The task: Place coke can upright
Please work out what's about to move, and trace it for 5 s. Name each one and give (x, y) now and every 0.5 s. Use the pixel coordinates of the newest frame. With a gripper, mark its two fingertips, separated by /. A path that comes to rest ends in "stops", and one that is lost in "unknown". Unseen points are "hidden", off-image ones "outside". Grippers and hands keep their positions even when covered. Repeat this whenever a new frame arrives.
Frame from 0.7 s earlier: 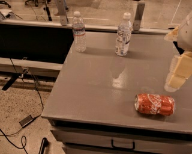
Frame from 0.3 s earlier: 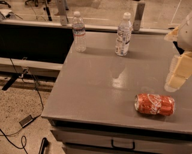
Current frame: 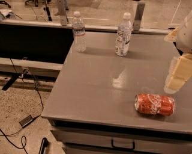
red coke can: (155, 104) (155, 104) (155, 104) (155, 104) (154, 104) (152, 103) (159, 98) (170, 90) (177, 88) (179, 86) (178, 85)
robot gripper: (166, 39)/(169, 91) (157, 52)/(164, 106) (148, 67)/(158, 119) (140, 81)/(149, 124) (136, 88)/(143, 121) (134, 91)/(138, 114) (142, 86)/(144, 104) (155, 76)/(157, 92) (165, 72)/(166, 87) (170, 69)/(171, 84) (169, 68)/(170, 83)

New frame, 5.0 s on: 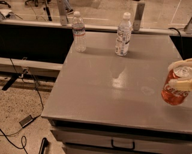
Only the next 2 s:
red coke can: (178, 85) (181, 88) (182, 92) (182, 95) (181, 95)
robot gripper: (169, 68)/(170, 83) (175, 72)/(178, 87) (177, 77)/(181, 92) (177, 79)/(183, 101) (178, 74)/(190, 112)

